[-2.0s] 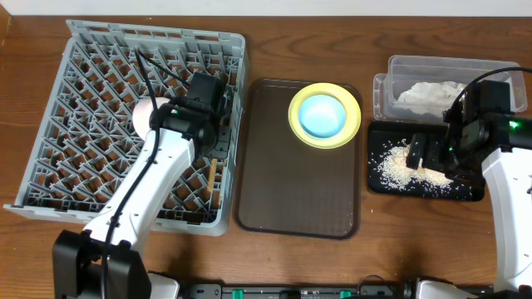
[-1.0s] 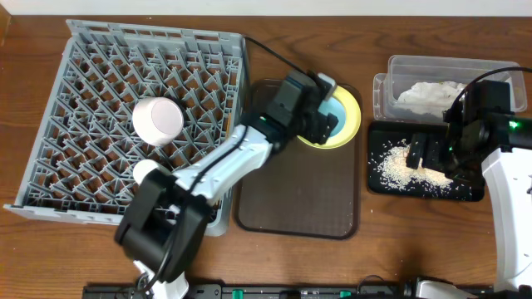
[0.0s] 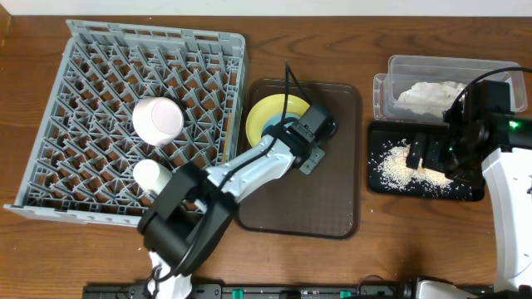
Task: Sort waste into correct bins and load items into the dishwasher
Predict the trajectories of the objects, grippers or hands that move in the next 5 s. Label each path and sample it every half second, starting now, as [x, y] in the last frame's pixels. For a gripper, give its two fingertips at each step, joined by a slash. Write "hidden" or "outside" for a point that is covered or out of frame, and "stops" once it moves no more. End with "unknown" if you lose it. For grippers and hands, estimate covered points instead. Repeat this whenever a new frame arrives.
light blue bowl: [283, 132] [282, 133] [281, 126] [275, 108] [247, 101] [218, 94] [190, 95] [194, 101] stops
robot's left gripper: [302, 149]/[307, 153] [299, 147]/[308, 155] [298, 149]/[299, 150] [301, 127]/[302, 127] [232, 87]/[232, 87] [203, 80]/[203, 80] [175, 86]/[179, 77] [153, 75]/[166, 62] [253, 114]/[290, 123] [291, 149]/[317, 162] [308, 165]/[309, 166]

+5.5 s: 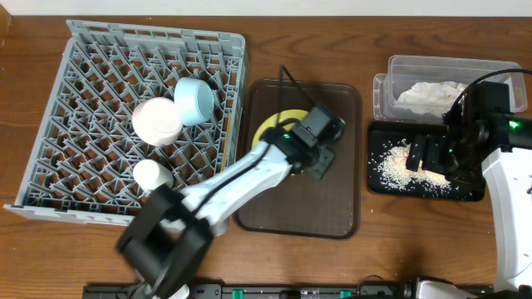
yellow plate: [288, 144] [288, 150] [288, 149] [282, 146] [280, 149] [281, 135] [257, 105] [227, 101] [225, 118] stops
robot's left gripper: [318, 155]/[319, 156] [275, 103]/[276, 103] [298, 146]/[316, 155] [301, 164]/[317, 175] [307, 171]/[307, 171] [320, 155]/[321, 155] [283, 106]/[284, 107] [234, 86]/[235, 86] [212, 94]/[232, 88] [163, 126]/[199, 117] [152, 173]/[192, 166]
robot's right gripper: [409, 163]/[453, 177] [409, 163]/[453, 177] [409, 163]/[453, 177] [409, 163]/[453, 177] [409, 163]/[453, 177] [409, 163]/[453, 177] [409, 164]/[453, 178] [409, 164]/[453, 178] [409, 164]/[453, 178] [391, 126]/[431, 133] [384, 147]/[427, 152]

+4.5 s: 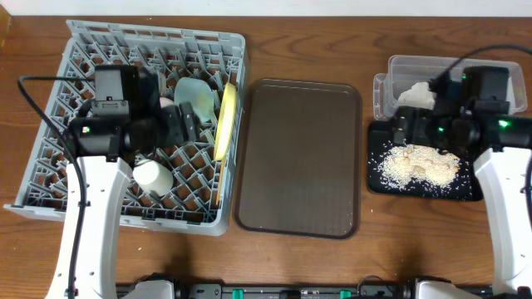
robot's left gripper: [160, 133]/[197, 124] [152, 173]/[193, 168] [142, 194]/[190, 195] [142, 194]/[190, 195] [142, 194]/[191, 195] [142, 194]/[191, 195] [142, 194]/[191, 195] [141, 195]/[190, 196] [152, 176]/[195, 176] [152, 170]/[195, 170] [152, 170]/[195, 170]
robot's right gripper: [387, 125]/[428, 130] [384, 150]/[427, 154] [404, 190]/[453, 193] [401, 207]/[449, 211] [401, 187]/[450, 188] [384, 171]/[431, 166] stops

